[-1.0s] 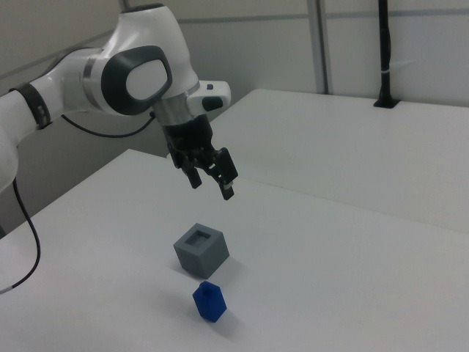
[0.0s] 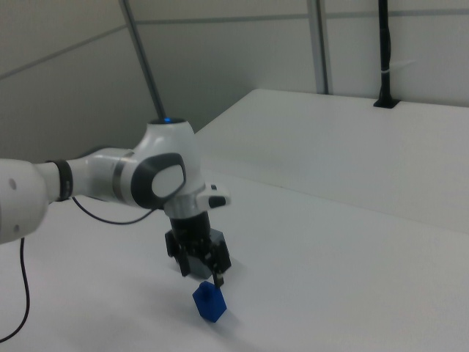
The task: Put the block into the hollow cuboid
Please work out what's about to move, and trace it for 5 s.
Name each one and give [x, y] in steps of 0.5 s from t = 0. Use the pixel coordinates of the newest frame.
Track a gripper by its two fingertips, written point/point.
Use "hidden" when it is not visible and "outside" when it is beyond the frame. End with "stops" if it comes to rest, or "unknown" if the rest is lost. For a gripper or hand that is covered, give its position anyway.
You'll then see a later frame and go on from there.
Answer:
blue block: [210, 301] [205, 294] [201, 287] [198, 272] [197, 248] [197, 223] [196, 225] [195, 232] stops
gripper: [219, 285]/[188, 275] [225, 305]/[195, 295] [215, 302]/[199, 296] [205, 249]/[188, 245] [198, 223]/[183, 219] [201, 222]/[187, 217] [197, 230]/[185, 224] [195, 236]/[182, 229] [204, 215]/[181, 205] [211, 199]/[182, 186] [217, 210]/[187, 198]

